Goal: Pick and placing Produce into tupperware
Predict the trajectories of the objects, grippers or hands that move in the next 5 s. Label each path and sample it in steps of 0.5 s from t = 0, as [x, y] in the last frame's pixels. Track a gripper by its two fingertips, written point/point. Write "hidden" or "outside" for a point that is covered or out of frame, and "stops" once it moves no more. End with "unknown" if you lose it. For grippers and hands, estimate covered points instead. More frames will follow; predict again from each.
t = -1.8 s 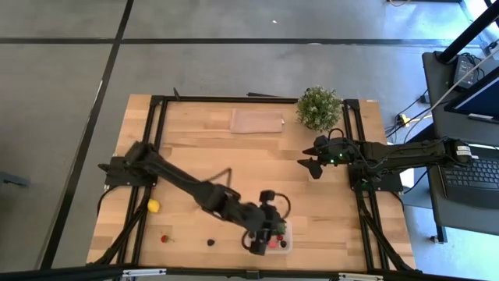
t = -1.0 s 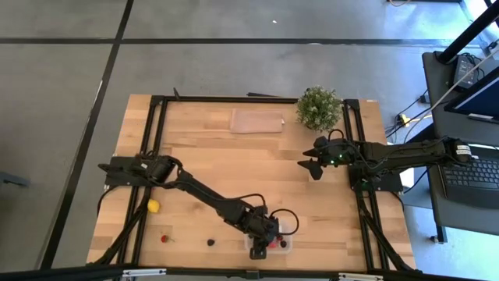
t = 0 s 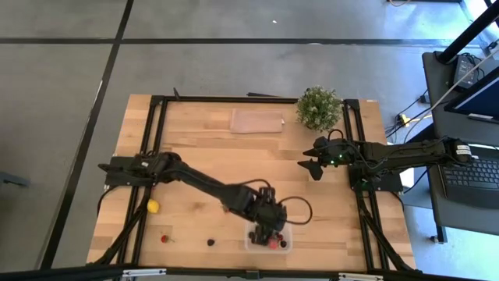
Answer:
red strawberry: [228, 208] [228, 208] [228, 208] hidden hidden hidden [266, 212] [269, 232] hidden hidden [258, 232]
robot's left gripper: [274, 212]/[272, 226] [243, 194]/[242, 207] [232, 201]/[231, 212] [227, 202]/[226, 212] [228, 206]/[227, 212] [232, 206]/[231, 212] [268, 210]/[267, 218] [268, 224]/[268, 233] [265, 228]/[265, 237] [265, 227]/[265, 240] [247, 230]/[247, 246]

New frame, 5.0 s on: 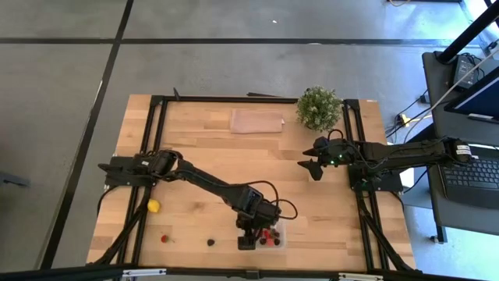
robot's left gripper: [247, 230]/[247, 246] [240, 213]/[239, 230] [225, 206]/[225, 224] [214, 219]/[218, 237] [210, 229]/[213, 246] [212, 231]/[214, 248] [210, 233]/[212, 249] [211, 233]/[212, 244] [212, 236]/[213, 241] [238, 231]/[239, 236] [251, 218]/[252, 222]

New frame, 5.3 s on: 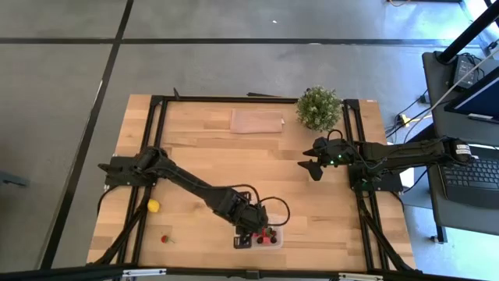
robot's left gripper: [251, 222]/[251, 227] [250, 224]/[251, 230] [257, 220]/[257, 231] [236, 183]/[236, 195] [203, 190]/[204, 203] [175, 204]/[177, 215] [166, 223]/[165, 234] [163, 224]/[164, 235] [163, 227]/[163, 238] stops
robot's right gripper: [298, 164]/[303, 154] [299, 166]/[304, 156] [299, 165]/[303, 156] [299, 165]/[303, 156] [297, 163]/[302, 155] [295, 156]/[301, 150] stops

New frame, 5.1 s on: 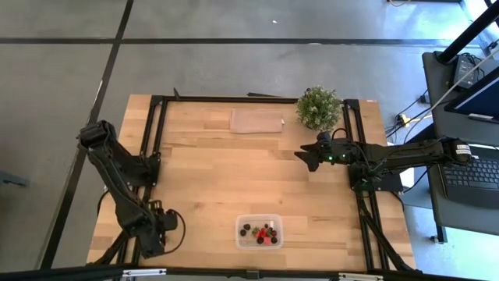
red cherry with stem: hidden hidden hidden hidden [220, 210] [227, 205] [228, 204] [228, 204] [228, 204] [228, 204] hidden
robot's left gripper: [162, 225]/[163, 241] [164, 231]/[164, 246] [165, 231]/[164, 245] [165, 235]/[164, 242] [176, 233]/[176, 234] [185, 223]/[185, 226] [204, 205]/[204, 214] [225, 186]/[227, 197] [245, 187]/[243, 199] [238, 192]/[235, 204] [234, 198]/[231, 208]

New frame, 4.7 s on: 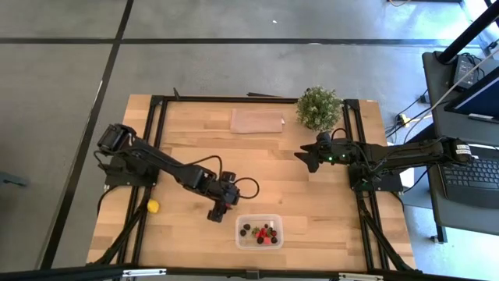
red cherry with stem: [228, 204] hidden hidden hidden hidden hidden hidden hidden hidden [255, 223] [255, 223]
robot's left gripper: [236, 197]/[233, 208] [232, 201]/[229, 211] [231, 202]/[229, 209] [231, 203]/[230, 209] [246, 187]/[244, 194] [253, 200]/[251, 207] [253, 223]/[250, 229] [252, 223]/[249, 230] [253, 217]/[248, 226] [233, 184]/[231, 196] [196, 166]/[202, 177]

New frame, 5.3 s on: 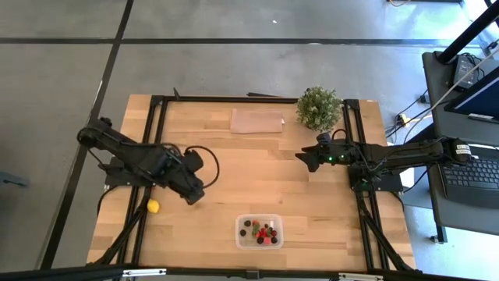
robot's left gripper: [190, 170]/[198, 182] [157, 186]/[170, 192] [148, 199]/[162, 202] [148, 202]/[162, 205] [148, 201]/[162, 205] [147, 202]/[164, 206] [145, 205]/[162, 207] stops

